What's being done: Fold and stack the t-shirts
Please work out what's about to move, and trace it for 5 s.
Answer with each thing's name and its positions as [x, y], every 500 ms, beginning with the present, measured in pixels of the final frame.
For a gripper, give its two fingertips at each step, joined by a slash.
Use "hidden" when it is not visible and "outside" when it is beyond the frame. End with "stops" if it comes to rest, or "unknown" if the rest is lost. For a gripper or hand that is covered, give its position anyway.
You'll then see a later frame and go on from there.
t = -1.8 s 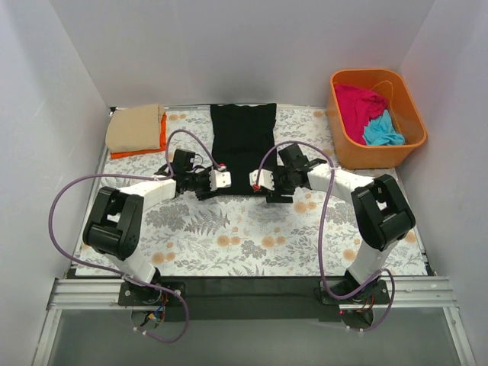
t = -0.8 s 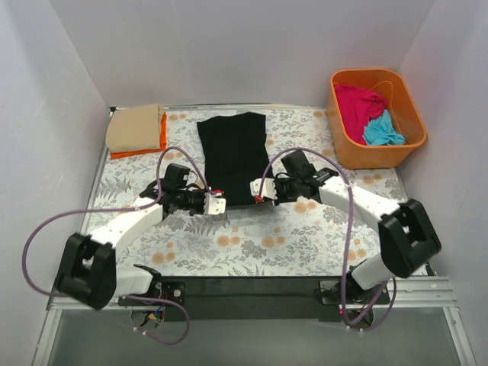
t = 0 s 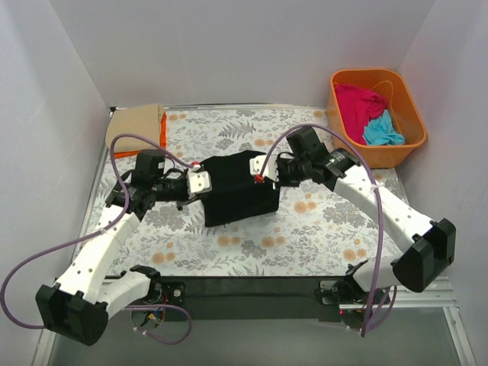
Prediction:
black t-shirt: [239, 188] [236, 182] [233, 176] [233, 176] [233, 172] [233, 169] [232, 166] [232, 164] [234, 163] stops
robot's left gripper: [209, 193]/[209, 196] [198, 157]/[199, 158] [200, 157]/[202, 160] [198, 144]/[205, 145] [218, 177]/[222, 175] [198, 150]/[205, 145] [154, 162]/[162, 150] [144, 173]/[150, 158] [149, 184]/[155, 168] [157, 188]/[163, 172] [187, 189]/[194, 174]
robot's right gripper: [273, 180]/[273, 178] [258, 147]/[258, 145] [252, 150]/[253, 138] [255, 132]/[260, 118] [252, 173]/[255, 169] [252, 160]/[261, 152] [203, 155]/[214, 140] [201, 172]/[213, 155] [197, 169]/[210, 153] [206, 164]/[207, 163] [206, 146]/[208, 145]

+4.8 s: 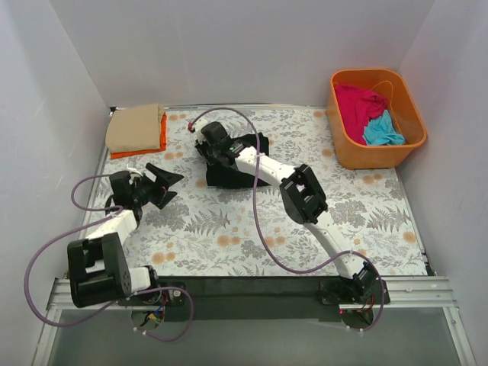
black t-shirt: [237, 161] [234, 160] [233, 160] [233, 160] [228, 157] [212, 146] [195, 135] [176, 124] [156, 115] [153, 113] [144, 112]
robot's left gripper: [176, 192]/[183, 176] [198, 177]/[205, 164] [206, 169]/[213, 159] [213, 163]/[221, 155] [217, 159]/[219, 157] [203, 162]/[206, 160] [176, 147]/[180, 146] [151, 114]/[155, 113] [130, 104]/[134, 103] [131, 102]/[136, 101] [119, 100]/[123, 99]
robot's right gripper: [206, 156]/[208, 155] [205, 145]/[207, 144] [203, 144]/[204, 144] [202, 144]/[203, 144] [205, 144]/[207, 143] [213, 133]/[232, 127] [235, 114]/[259, 106] [238, 124]/[261, 116] [237, 126]/[260, 117] [237, 129]/[260, 121] [236, 130]/[259, 122]

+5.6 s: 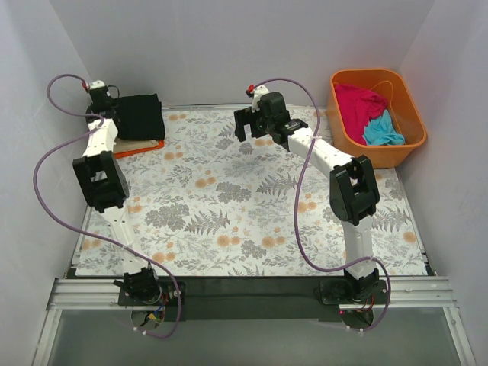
robot's left gripper: [107, 123]/[111, 121] [101, 132]/[109, 129] [84, 109]/[109, 100] [141, 96]/[169, 95] [125, 112]/[148, 108] [94, 137]/[111, 131] [108, 134]/[127, 128] [108, 128]/[127, 122] [90, 92]/[103, 87] [109, 124]/[117, 119] [98, 130]/[118, 119]
robot's right gripper: [236, 132]/[258, 124] [235, 133]/[258, 125] [240, 138]/[262, 126] [274, 140]/[297, 128] [295, 166]/[318, 157] [295, 170]/[317, 160] stops

